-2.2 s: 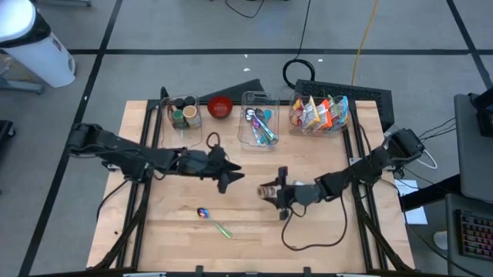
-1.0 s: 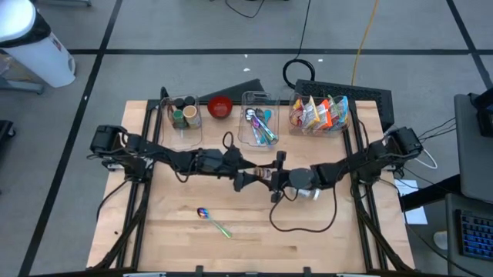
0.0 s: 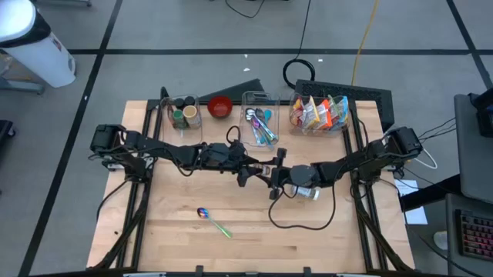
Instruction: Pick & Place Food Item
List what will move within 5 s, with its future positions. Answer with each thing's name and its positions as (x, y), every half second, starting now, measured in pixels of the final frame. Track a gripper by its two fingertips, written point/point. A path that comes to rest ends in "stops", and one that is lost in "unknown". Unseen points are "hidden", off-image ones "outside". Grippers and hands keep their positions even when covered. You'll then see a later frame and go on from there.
small brown spice jar: (261, 169) (261, 168) (260, 167) (260, 170) (257, 167) (255, 161) (254, 163) stops
robot's right gripper: (254, 172)/(256, 163) (254, 171)/(256, 161) (254, 171)/(256, 161) (254, 173)/(256, 161) (257, 174)/(261, 163) (261, 169)/(266, 159) (258, 168)/(261, 163) (256, 166)/(256, 166) (258, 165)/(258, 165) (260, 168)/(261, 167) (263, 173)/(268, 163)

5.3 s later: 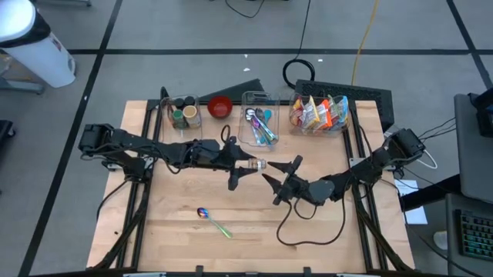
small brown spice jar: (257, 164) (257, 167) (257, 169) (256, 169) (256, 168) (256, 169) (256, 170) (255, 175) (252, 180) (252, 180) hidden
robot's left gripper: (256, 159)/(257, 169) (256, 161)/(257, 171) (256, 163)/(256, 173) (256, 163)/(256, 172) (255, 163)/(256, 173) (256, 163)/(256, 174) (255, 162)/(255, 177) (252, 160)/(251, 176) (253, 174)/(251, 188) (253, 174)/(252, 185) (250, 177)/(249, 179)
robot's right gripper: (262, 174)/(268, 163) (261, 175)/(265, 164) (258, 176)/(261, 165) (258, 175)/(261, 165) (258, 174)/(260, 166) (258, 174)/(260, 166) (258, 175)/(260, 167) (258, 179)/(259, 172) (256, 183)/(256, 176) (257, 184)/(257, 177) (260, 178)/(260, 177)

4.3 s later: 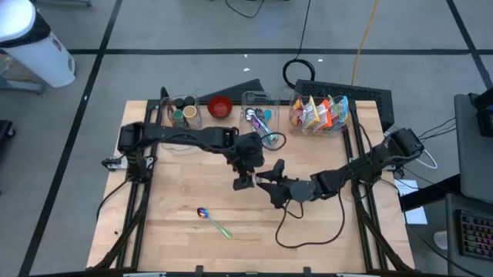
robot's left gripper: (253, 173)/(252, 186) (253, 174)/(253, 181) (249, 175)/(249, 178) (247, 169)/(245, 180) (248, 176)/(247, 189) (260, 202)/(258, 216) (261, 208)/(260, 223) stops
robot's right gripper: (257, 183)/(257, 176) (257, 182)/(257, 179) (264, 182)/(264, 179) (271, 188)/(272, 180) (283, 201)/(282, 189) (292, 208)/(292, 198) (295, 203)/(296, 193) (299, 202)/(301, 192) stops

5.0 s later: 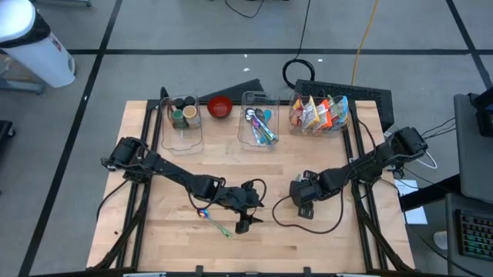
small brown spice jar: hidden hidden hidden (262, 177) (262, 179) (262, 178) (262, 177) (262, 176) (262, 175) (261, 174) (253, 162)
robot's left gripper: (263, 206)/(262, 221) (264, 200)/(263, 215) (246, 161)/(248, 178) (249, 162)/(251, 179) (262, 170)/(262, 186) (262, 168)/(262, 184) (262, 169)/(263, 182) (262, 171)/(262, 181) (263, 172)/(263, 182) (262, 168)/(263, 178) (256, 159)/(258, 169)
robot's right gripper: (302, 203)/(304, 194) (287, 204)/(288, 195) (261, 189)/(262, 180) (256, 181)/(257, 170) (257, 187)/(257, 176) (256, 184)/(257, 173) (256, 182)/(257, 172) (256, 182)/(257, 172) (256, 184)/(257, 170) (256, 182)/(257, 169) (255, 178)/(257, 162)

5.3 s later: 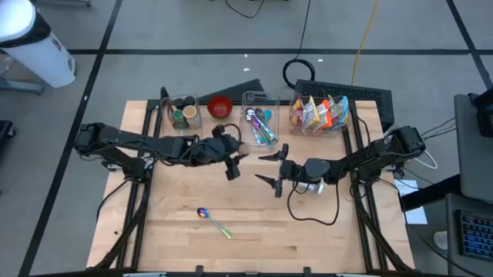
small brown spice jar: (244, 149) hidden hidden hidden hidden hidden hidden (195, 133) stops
robot's left gripper: (246, 145)/(249, 155) (214, 117)/(221, 125) (185, 119)/(193, 123) (185, 129)/(192, 132) (186, 129)/(193, 132) (189, 131)/(196, 133) (188, 130)/(199, 133) (192, 125)/(203, 129) (205, 136)/(212, 143) (216, 170)/(217, 181) (224, 173)/(225, 183)
robot's right gripper: (255, 174)/(258, 159) (255, 172)/(259, 156) (255, 170)/(259, 155) (255, 166)/(259, 152) (255, 167)/(258, 152) (255, 166)/(258, 151) (255, 166)/(258, 151) (255, 166)/(258, 152) (255, 167)/(258, 152) (255, 167)/(259, 153) (265, 192)/(263, 174)

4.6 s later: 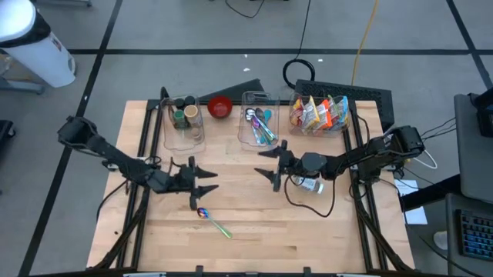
iridescent metal spoon: (213, 222) (213, 222) (213, 222) (213, 222) (213, 222) (213, 222) (213, 222) (213, 222) (214, 222) (221, 208) (230, 189)
robot's left gripper: (218, 175)/(219, 185) (224, 171)/(226, 181) (226, 166)/(228, 175) (227, 166)/(227, 177) (217, 188)/(216, 199) (215, 220)/(213, 232) (214, 218)/(211, 229) (212, 212)/(210, 222) (210, 212)/(207, 222) (209, 211)/(209, 212) (217, 186)/(217, 186)
robot's right gripper: (254, 168)/(258, 154) (269, 191)/(269, 173) (280, 182)/(284, 165) (266, 191)/(268, 175) (244, 210)/(243, 195) (245, 200)/(245, 185) (249, 195)/(250, 181) (251, 196)/(252, 182) (252, 196)/(253, 182) (251, 196)/(252, 182) (259, 200)/(258, 183)

